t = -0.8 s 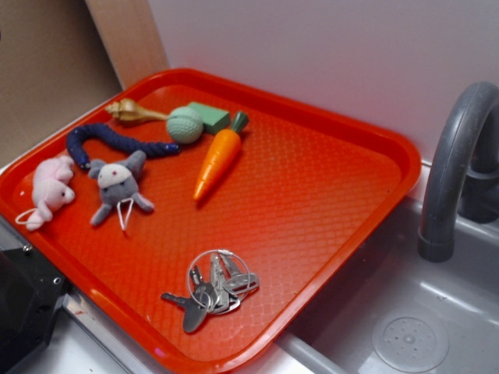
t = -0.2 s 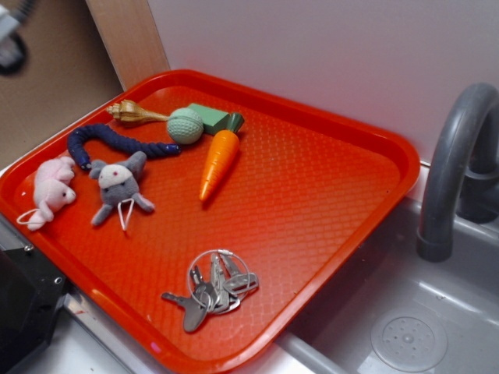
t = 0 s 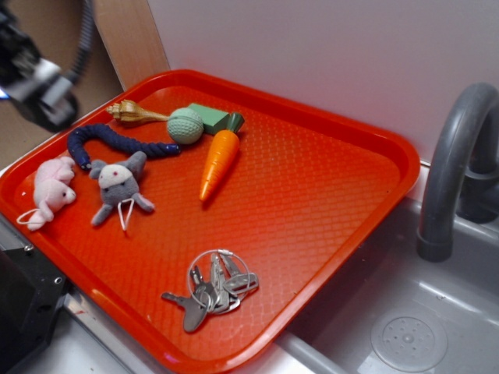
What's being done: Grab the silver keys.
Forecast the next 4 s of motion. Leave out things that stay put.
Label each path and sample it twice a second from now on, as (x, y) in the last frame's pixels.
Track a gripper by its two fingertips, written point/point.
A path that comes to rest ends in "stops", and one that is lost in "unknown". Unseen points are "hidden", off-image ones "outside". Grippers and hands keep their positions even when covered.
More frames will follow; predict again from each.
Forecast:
silver keys on a ring: (213, 290) (213, 290) (213, 290) (213, 290) (213, 290) (213, 290) (206, 289) (193, 279) (149, 212)
black robot gripper: (62, 129)/(44, 121) (148, 178)/(128, 167) (200, 221)/(181, 206) (200, 253)/(187, 234) (206, 269)/(194, 251) (210, 286)/(199, 272) (198, 289)/(189, 277) (178, 277)/(170, 266) (130, 195)/(122, 187)

